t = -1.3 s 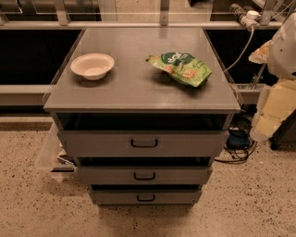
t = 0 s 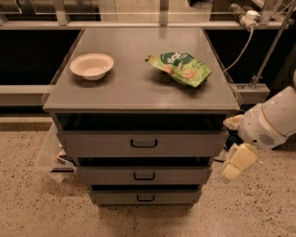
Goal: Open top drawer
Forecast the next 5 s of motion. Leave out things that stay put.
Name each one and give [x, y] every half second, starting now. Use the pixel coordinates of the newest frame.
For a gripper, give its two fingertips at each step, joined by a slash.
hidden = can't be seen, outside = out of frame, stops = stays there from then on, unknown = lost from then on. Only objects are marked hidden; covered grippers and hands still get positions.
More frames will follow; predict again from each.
white gripper with yellow fingers: [224, 122]/[224, 180] [217, 131]/[218, 184] [222, 135]/[218, 187] [220, 130]/[214, 180] [211, 123]/[205, 171] [207, 122]/[201, 168] [202, 121]/[196, 165] [200, 121]/[194, 163] [202, 123]/[195, 165] [205, 127]/[197, 168] [210, 131]/[199, 174]

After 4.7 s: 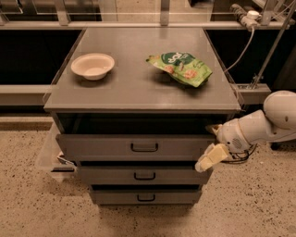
grey top drawer: [144, 137] [144, 140] [144, 142] [144, 142] [144, 142] [144, 142] [144, 142] [144, 146] [144, 151] [144, 156] [144, 159]
white gripper with yellow fingers: [206, 128]/[197, 169] [212, 133]/[199, 177] [218, 138]/[201, 185] [213, 137]/[195, 183] [209, 137]/[190, 180] [206, 136]/[185, 179] [206, 136]/[185, 180] [209, 143]/[189, 187] [218, 155]/[198, 201] [220, 163]/[202, 210] [219, 164]/[203, 212]

